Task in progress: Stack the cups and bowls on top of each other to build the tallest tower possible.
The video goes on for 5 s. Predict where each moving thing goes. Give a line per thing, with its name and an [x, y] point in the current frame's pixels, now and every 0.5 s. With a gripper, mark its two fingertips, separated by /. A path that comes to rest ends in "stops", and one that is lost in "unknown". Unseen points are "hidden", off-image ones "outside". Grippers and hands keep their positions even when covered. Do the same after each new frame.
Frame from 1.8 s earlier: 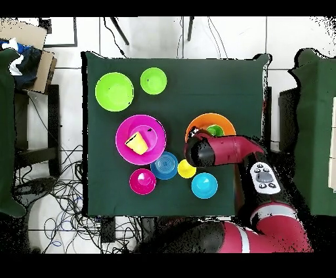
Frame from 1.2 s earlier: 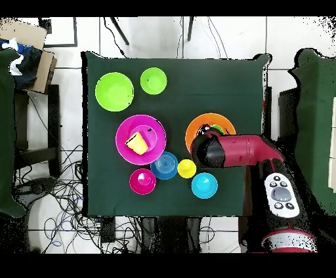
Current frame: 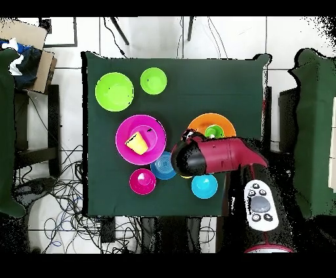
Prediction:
gripper: [198, 131]/[208, 135] [192, 136]/[202, 140] [186, 140]/[197, 143] [181, 144]/[191, 147] [184, 145]/[194, 149] [185, 146]/[195, 150] [178, 145]/[188, 149] [175, 142]/[185, 146] [169, 135]/[179, 140] [163, 130]/[173, 135] [161, 126]/[171, 131]

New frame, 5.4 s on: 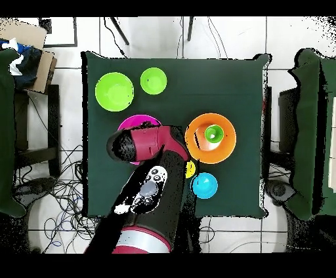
gripper: [163, 126]/[172, 131] [166, 126]/[175, 130] [163, 124]/[172, 129] [158, 119]/[167, 123] [154, 116]/[163, 121] [156, 119]/[165, 123] [158, 118]/[167, 122] [159, 116]/[168, 119] [161, 115]/[169, 119] [161, 115]/[169, 119] [157, 113]/[166, 118]

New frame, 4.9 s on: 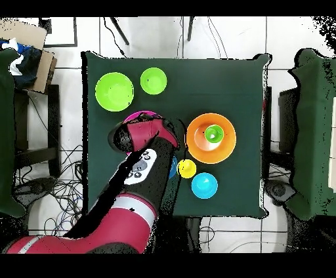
gripper: [158, 114]/[167, 118] [162, 110]/[172, 115] [163, 112]/[173, 116] [151, 118]/[161, 122] [142, 117]/[152, 122] [136, 120]/[145, 126] [134, 123]/[143, 129] [137, 116]/[145, 123] [137, 107]/[146, 113] [136, 102]/[144, 108] [139, 102]/[147, 108]

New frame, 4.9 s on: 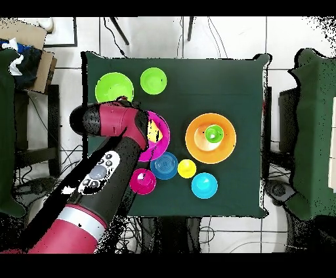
gripper: [139, 102]/[147, 108] [139, 100]/[147, 107] [136, 96]/[144, 103] [132, 96]/[140, 103] [134, 98]/[142, 105] [136, 98]/[143, 104] [141, 97]/[148, 104] [142, 97]/[149, 103] [143, 96]/[151, 102] [148, 105]/[155, 112] [148, 107]/[155, 115]

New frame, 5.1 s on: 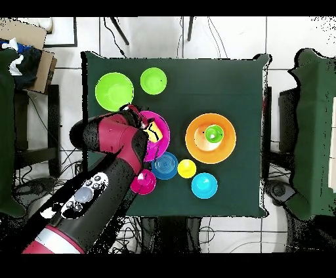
gripper: [147, 107]/[154, 115] [143, 109]/[150, 117] [145, 111]/[152, 119] [155, 108]/[162, 115] [159, 108]/[165, 115] [158, 108]/[165, 115] [155, 110]/[162, 117] [152, 110]/[159, 117] [148, 107]/[155, 114] [144, 100]/[151, 107] [145, 102]/[152, 109]

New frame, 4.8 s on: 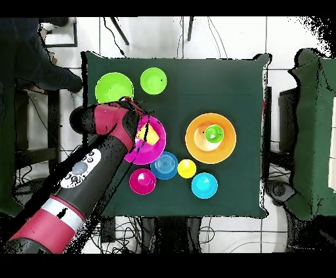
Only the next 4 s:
gripper: [144, 101]/[151, 108] [148, 107]/[154, 114] [147, 108]/[154, 116] [144, 110]/[150, 118] [135, 111]/[142, 118] [124, 112]/[131, 120] stops

